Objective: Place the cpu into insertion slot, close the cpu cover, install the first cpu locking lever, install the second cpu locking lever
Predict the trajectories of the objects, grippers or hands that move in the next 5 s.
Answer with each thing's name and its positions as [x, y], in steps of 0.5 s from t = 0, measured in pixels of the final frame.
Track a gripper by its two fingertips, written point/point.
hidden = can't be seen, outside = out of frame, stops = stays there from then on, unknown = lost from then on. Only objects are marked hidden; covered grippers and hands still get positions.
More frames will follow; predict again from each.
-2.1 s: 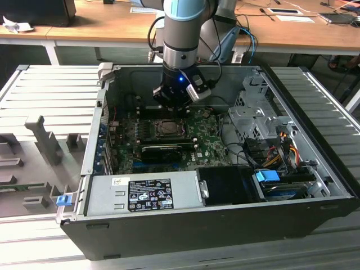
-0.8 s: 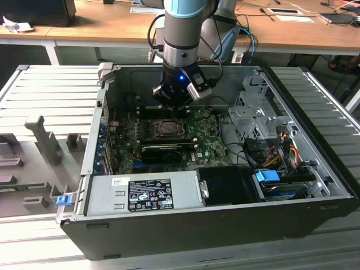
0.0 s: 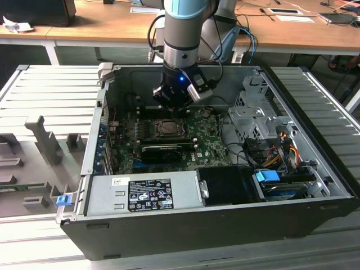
gripper: [175, 116]/[175, 116] [175, 118]/[175, 118] [175, 119]/[175, 119] [175, 118]/[175, 118] [176, 113]/[176, 113] [176, 117]/[176, 117] [177, 121]/[177, 121] [177, 124]/[177, 124] [178, 127]/[177, 127] stops

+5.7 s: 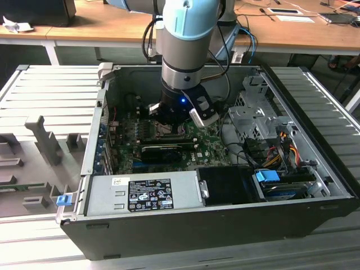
second metal CPU locking lever: [178, 129] [175, 130] [172, 132] [171, 133] [170, 134] stops
gripper: [176, 131]/[176, 131] [169, 132]/[169, 132] [162, 134]/[162, 134] [160, 137]/[160, 137] [160, 137]/[159, 137] [158, 137]/[157, 137] stops

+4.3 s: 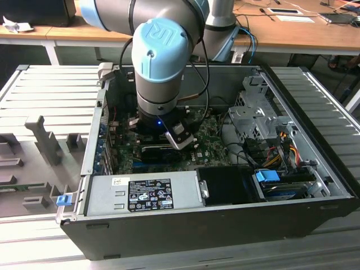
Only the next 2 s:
gripper: [156, 138]/[156, 138] [156, 138]/[156, 138] [155, 138]/[155, 138] [154, 135]/[154, 135] [154, 132]/[154, 132]

